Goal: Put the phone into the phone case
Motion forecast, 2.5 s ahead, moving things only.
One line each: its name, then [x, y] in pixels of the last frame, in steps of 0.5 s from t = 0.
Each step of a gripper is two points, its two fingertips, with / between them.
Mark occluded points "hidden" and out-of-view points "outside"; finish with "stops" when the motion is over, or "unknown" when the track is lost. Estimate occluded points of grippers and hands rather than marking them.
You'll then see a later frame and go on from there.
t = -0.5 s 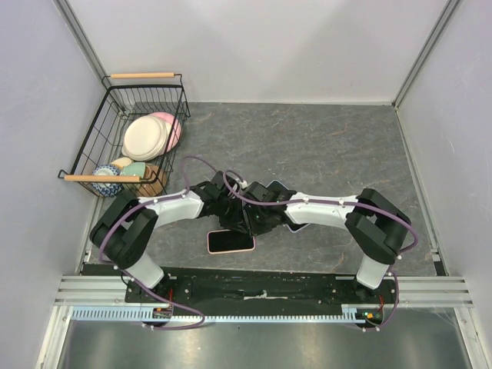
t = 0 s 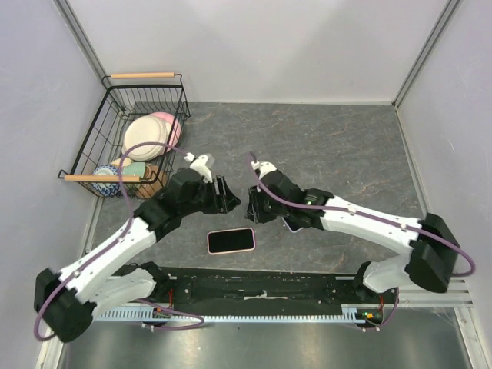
robot's left gripper: [225, 201]/[240, 201] [200, 194]/[219, 198] [192, 194]/[212, 196] [193, 199]/[217, 199] [193, 206]/[217, 205] [198, 209]/[222, 209]
robot's right gripper: [247, 214]/[251, 213] [259, 195]/[279, 187] [276, 188]/[298, 182] [284, 190]/[310, 190] [307, 196]/[334, 200] [305, 200]/[332, 202]

